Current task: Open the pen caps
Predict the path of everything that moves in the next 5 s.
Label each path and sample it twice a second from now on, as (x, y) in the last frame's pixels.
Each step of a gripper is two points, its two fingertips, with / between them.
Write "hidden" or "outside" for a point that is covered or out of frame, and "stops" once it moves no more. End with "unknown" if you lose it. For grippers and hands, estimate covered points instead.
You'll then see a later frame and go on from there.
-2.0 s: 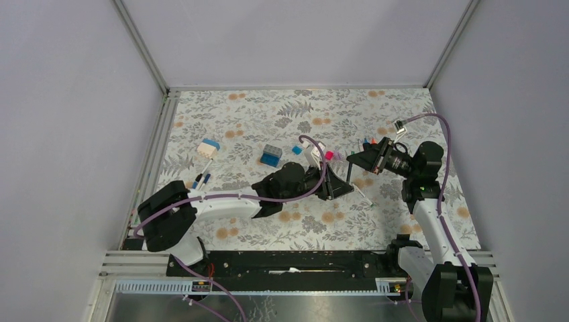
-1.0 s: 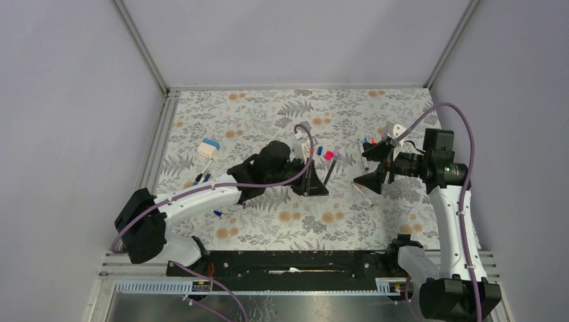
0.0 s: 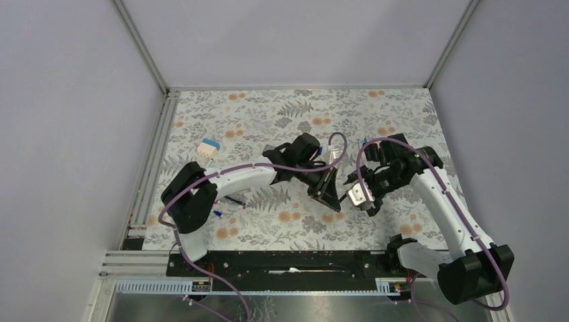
dark green pen: (345, 195) (347, 199) hidden hidden (380, 166) (401, 160) (379, 173) (369, 181) (366, 191) stops
green pen cap: (340, 200) hidden hidden hidden (288, 177) (288, 177) (288, 177) (288, 177) (288, 177) hidden hidden
robot's left gripper: (339, 209)/(340, 210) (341, 211)/(342, 211) (336, 211)/(337, 211) (312, 235)/(313, 235) (304, 197)/(305, 198) (293, 192)/(294, 192) (290, 190)/(291, 191) (290, 189)/(291, 190) (290, 190)/(292, 191) (298, 182)/(300, 182) (304, 177)/(306, 177)
robot's right gripper: (355, 205)/(344, 185) (346, 199)/(342, 193) (343, 197)/(343, 197) (351, 184)/(351, 184) (377, 177)/(377, 177) (400, 159)/(400, 159) (378, 172)/(378, 172) (369, 184)/(369, 184) (366, 188)/(371, 186) (367, 179)/(378, 172) (369, 177)/(381, 170)

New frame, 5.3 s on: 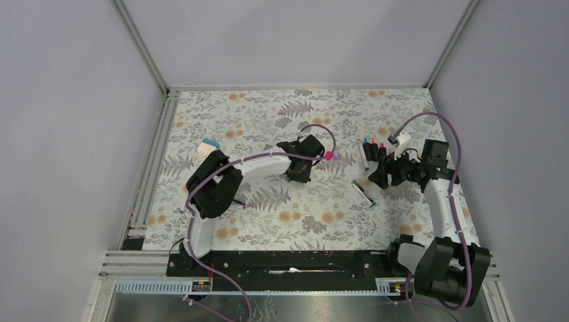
robot's left gripper: (300, 180)/(302, 180) (294, 177)/(301, 178) (285, 158)/(298, 159) (236, 170)/(260, 164) (228, 199)/(244, 184) (220, 202)/(226, 195) (220, 205)/(226, 198) (222, 206)/(228, 199) (225, 203)/(228, 200) stops

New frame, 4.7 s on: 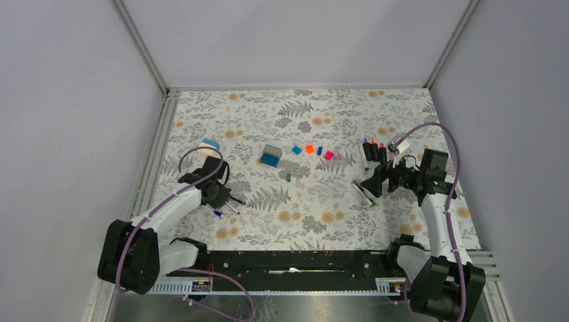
white pen with magenta tip: (227, 204) (228, 200) (260, 170) (317, 166) (342, 168) (348, 167) stops
magenta pen cap: hidden hidden (254, 155) (315, 149) (340, 151) (345, 150) (346, 149) (346, 150) (345, 153) stops
robot's left gripper: (225, 201)/(226, 200) (226, 196)/(228, 195) (261, 170)/(262, 169) (324, 164)/(325, 164) (345, 167)/(346, 167) (349, 167)/(350, 167) (350, 166)/(351, 166) (332, 151)/(348, 158) (331, 140)/(345, 147) (346, 148)/(353, 150) (351, 149)/(352, 149)
robot's right gripper: (361, 183)/(377, 170) (361, 183)/(376, 170) (354, 187)/(364, 173) (347, 184)/(350, 174) (346, 181)/(348, 173) (344, 180)/(345, 177) (344, 179)/(344, 179) stops

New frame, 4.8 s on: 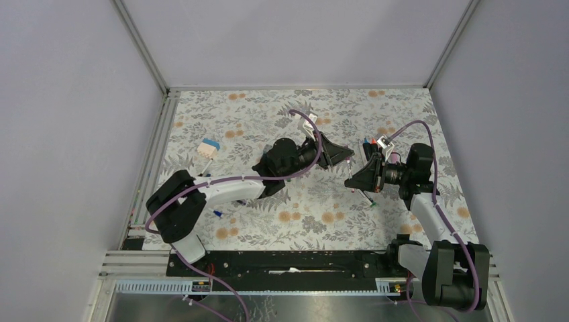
white pen with magenta tip: (349, 170) (347, 173) (374, 159) (381, 169) (380, 180) (373, 186) (372, 192) stops
magenta pen cap: (348, 156) hidden (282, 101) hidden (275, 189) (275, 189) (278, 192) (292, 188) (304, 179) stops
robot's left gripper: (352, 150)/(352, 151) (335, 115)/(337, 115) (290, 97)/(292, 97) (270, 163)/(272, 163) (273, 181)/(274, 181) (275, 181)/(276, 182) (278, 186)/(280, 186) (293, 186)/(295, 186) (305, 177)/(307, 177) (306, 181)/(308, 181) (301, 182)/(309, 182)
robot's right gripper: (344, 182)/(344, 182) (342, 184)/(342, 184) (365, 170)/(365, 170) (386, 178)/(386, 178) (382, 195)/(383, 195) (379, 199)/(381, 198) (377, 198)/(385, 195) (373, 185)/(384, 179) stops

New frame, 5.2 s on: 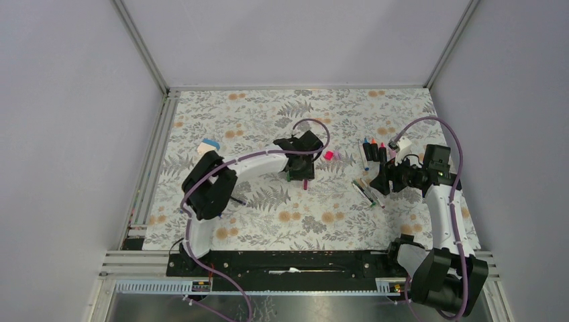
dark purple pen: (234, 198) (234, 198) (234, 198) (234, 198) (234, 198) (236, 196) (238, 193) (245, 188) (253, 187) (282, 185) (309, 178)
robot's left gripper: (302, 178)/(310, 178) (265, 165)/(283, 162) (235, 194)/(258, 183) (230, 205)/(249, 190) (228, 201)/(237, 194) (232, 197)/(238, 192) (237, 194)/(238, 193) (243, 187)/(244, 186) (252, 188)/(253, 187) (279, 185)/(280, 185) (312, 176)/(313, 176)
robot's right gripper: (370, 183)/(382, 176) (369, 183)/(381, 174) (368, 183)/(380, 174) (368, 184)/(380, 175) (367, 185)/(379, 177) (367, 186)/(379, 178) (368, 185)/(379, 177) (366, 185)/(378, 175) (363, 187)/(374, 177) (352, 187)/(359, 177) (335, 183)/(340, 173)

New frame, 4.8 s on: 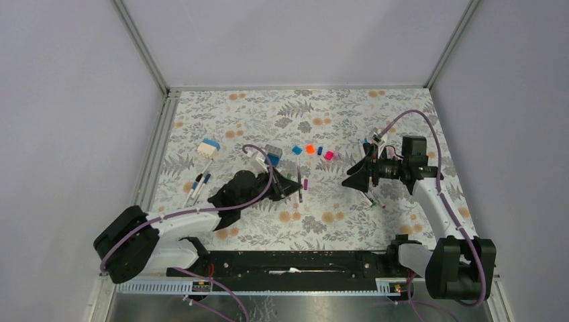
dark purple pen: (300, 184) (320, 172) (333, 169) (336, 169) (338, 174) (339, 178) (339, 178) (339, 178) (339, 179) (372, 166) (386, 165)
robot's left gripper: (300, 184)/(301, 184) (321, 174)/(322, 174) (334, 170)/(335, 170) (337, 169)/(338, 170) (312, 152)/(327, 158) (303, 160)/(320, 169) (328, 158)/(339, 163) (339, 157)/(341, 158) (318, 80)/(320, 80) (287, 118)/(289, 119) (284, 179)/(286, 179)
robot's right gripper: (341, 182)/(346, 172) (334, 181)/(337, 172) (331, 183)/(332, 175) (330, 180)/(330, 179) (332, 188)/(332, 187) (334, 190)/(334, 189) (334, 191)/(334, 190) (334, 191)/(334, 190) (334, 190)/(334, 190) (370, 166)/(371, 165) (386, 181)/(387, 180)

